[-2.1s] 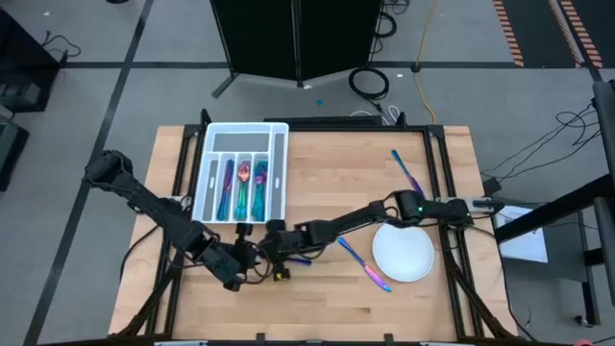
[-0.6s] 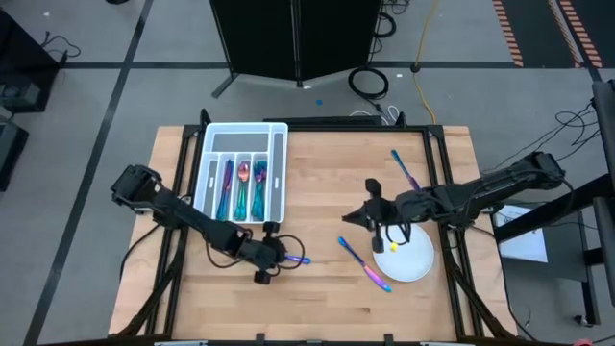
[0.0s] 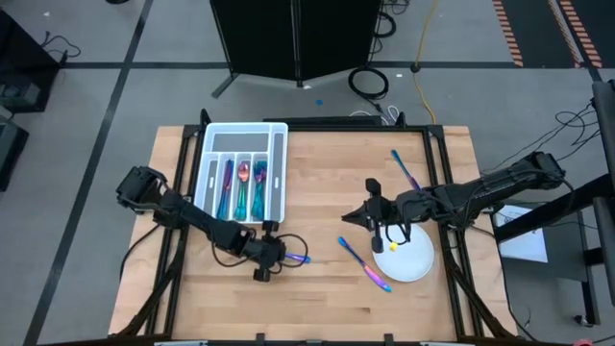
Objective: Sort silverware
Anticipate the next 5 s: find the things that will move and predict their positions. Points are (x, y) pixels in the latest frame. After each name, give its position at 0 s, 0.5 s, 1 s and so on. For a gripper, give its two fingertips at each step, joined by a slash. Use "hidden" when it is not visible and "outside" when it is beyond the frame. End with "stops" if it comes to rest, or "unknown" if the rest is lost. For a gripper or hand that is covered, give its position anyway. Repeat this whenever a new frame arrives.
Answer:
robot's right gripper: (341, 219)/(341, 219) (342, 219)/(342, 219) (342, 219)/(342, 219) (342, 219)/(342, 219) (342, 219)/(342, 219) (326, 232)/(326, 232) (308, 257)/(308, 246) (302, 266)/(304, 254) (302, 262)/(302, 259) (304, 259)/(304, 257) (301, 262)/(303, 251)

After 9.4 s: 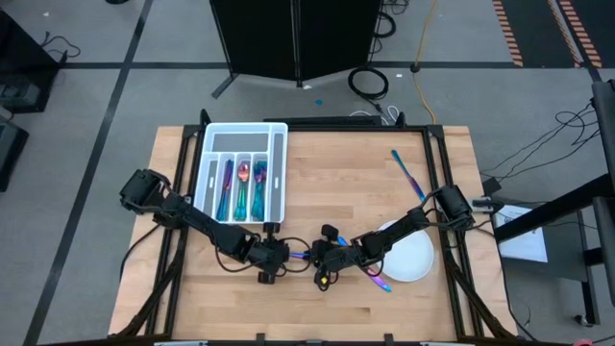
iridescent knife: (281, 254) (281, 255) (281, 256) (281, 257) (282, 257) (282, 255) (282, 254) (283, 252) (293, 247) (302, 200) (290, 188)
robot's left gripper: (286, 252)/(286, 256) (286, 247)/(285, 260) (282, 249)/(280, 263) (280, 256)/(280, 258) (280, 256)/(280, 256) (282, 254)/(281, 254) (284, 252)/(284, 256) (283, 237)/(282, 250) (270, 211)/(270, 226) (250, 195)/(250, 209) (261, 194)/(259, 208)
robot's right gripper: (307, 258)/(308, 255) (307, 259)/(308, 256) (306, 262)/(306, 258) (305, 261)/(306, 258) (307, 260)/(307, 257) (308, 259)/(308, 256) (308, 257)/(308, 257) (310, 255)/(310, 255) (312, 255)/(312, 255) (333, 218)/(333, 218) (319, 207)/(319, 207)

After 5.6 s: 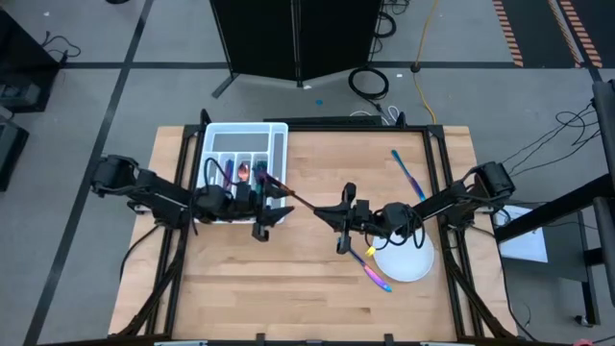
iridescent knife: (286, 190) (284, 195) (284, 192) (284, 192) (285, 190) (288, 183) (291, 176) (258, 178) (226, 180) (225, 183) (225, 187)
robot's left gripper: (294, 193)/(294, 208) (297, 189)/(296, 205) (299, 192)/(297, 207) (299, 197)/(298, 203) (299, 199)/(299, 200) (299, 197)/(299, 198) (300, 184)/(300, 184) (258, 174)/(258, 174) (227, 192)/(227, 192) (223, 196)/(223, 196) (222, 197)/(222, 197)

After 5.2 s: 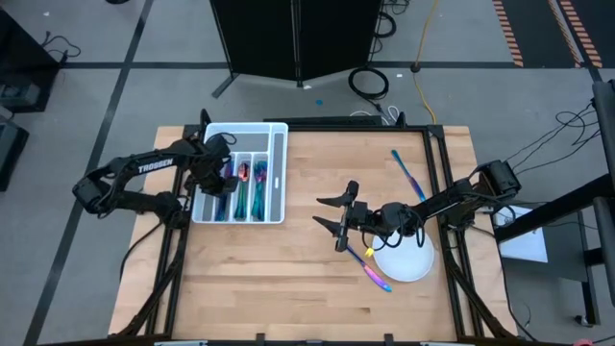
iridescent knife: (364, 264) (364, 264) (364, 264) (364, 264) (364, 264) (364, 264) (364, 265) (360, 266) (347, 266) (324, 258) (316, 248)
robot's left gripper: (221, 198)/(222, 198) (220, 197)/(227, 198) (230, 178)/(238, 182) (271, 192)/(271, 201) (288, 227)/(283, 241) (292, 228)/(287, 242) (292, 228)/(287, 242) (292, 229)/(287, 242) (292, 229)/(287, 242) (279, 242)/(275, 253) (283, 248)/(281, 261)
robot's right gripper: (313, 215)/(316, 200) (313, 215)/(316, 200) (312, 216)/(316, 202) (307, 230)/(310, 217) (330, 250)/(335, 238) (347, 254)/(354, 244) (348, 257)/(353, 249) (348, 259)/(350, 256) (330, 265)/(331, 264) (306, 258)/(306, 257) (298, 247)/(298, 247)

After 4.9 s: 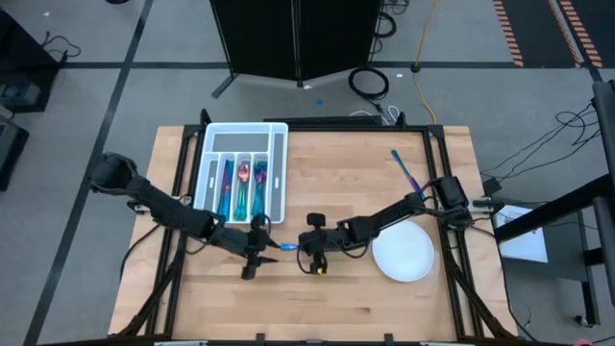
robot's left gripper: (280, 249)/(278, 262) (297, 248)/(296, 260) (310, 239)/(310, 252) (315, 243)/(315, 250) (315, 246)/(315, 252) (316, 247)/(316, 249) (316, 248)/(316, 250) (311, 248)/(311, 250) (292, 243)/(292, 252) stops
robot's right gripper: (298, 247)/(298, 247) (298, 251)/(298, 251) (334, 231)/(334, 231) (341, 227)/(341, 227) (341, 227)/(341, 227) (341, 227)/(341, 227) (339, 235)/(339, 235) (327, 246)/(327, 246) (320, 249)/(320, 246) (310, 256)/(310, 251) (309, 257)/(309, 251)

